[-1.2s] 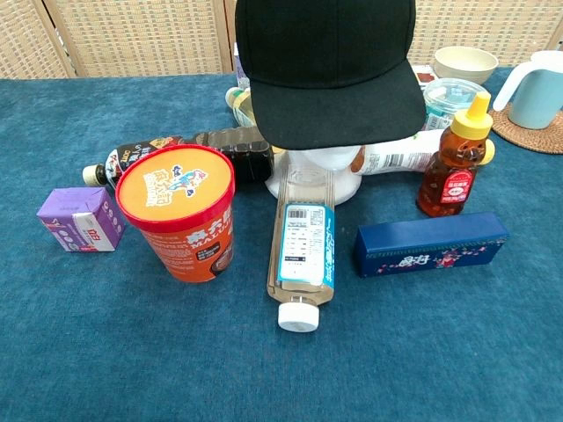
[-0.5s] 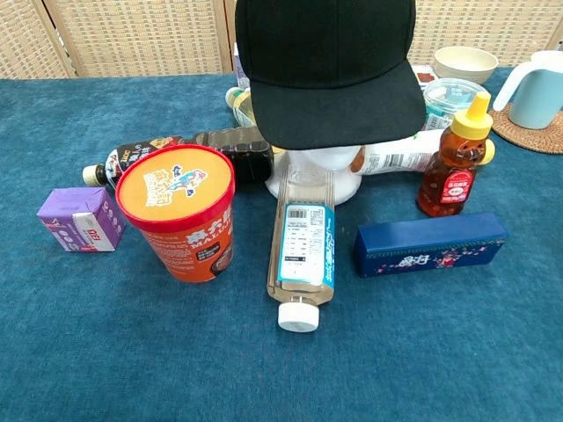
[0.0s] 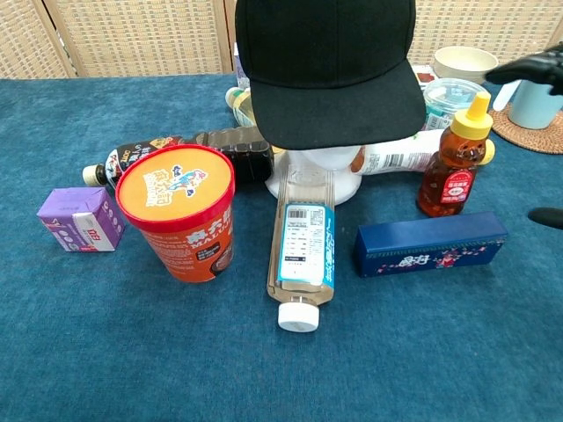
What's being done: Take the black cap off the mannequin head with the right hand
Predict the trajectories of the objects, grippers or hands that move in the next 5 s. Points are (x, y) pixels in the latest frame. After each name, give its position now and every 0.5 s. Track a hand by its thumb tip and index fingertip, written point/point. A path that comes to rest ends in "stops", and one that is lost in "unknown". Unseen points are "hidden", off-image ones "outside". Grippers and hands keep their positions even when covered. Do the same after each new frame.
black baseball cap: (329, 62) (329, 62) (329, 62) (329, 62) (328, 57) (330, 32) (332, 4) (347, 0) (425, 2) (476, 18) (515, 62)
right robot hand: (530, 215)/(486, 77) (456, 198)/(407, 81) (408, 185)/(360, 85) (388, 163)/(351, 83) (371, 131)/(345, 90) (372, 74)/(353, 55) (376, 14)/(361, 0) outside outside outside outside

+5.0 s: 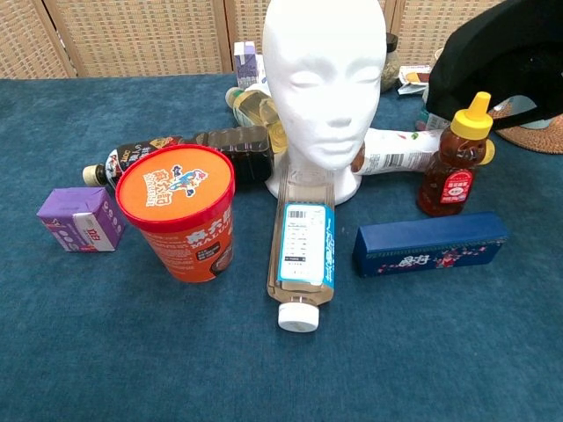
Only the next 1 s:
black baseball cap: (515, 62) (542, 121) (544, 142)

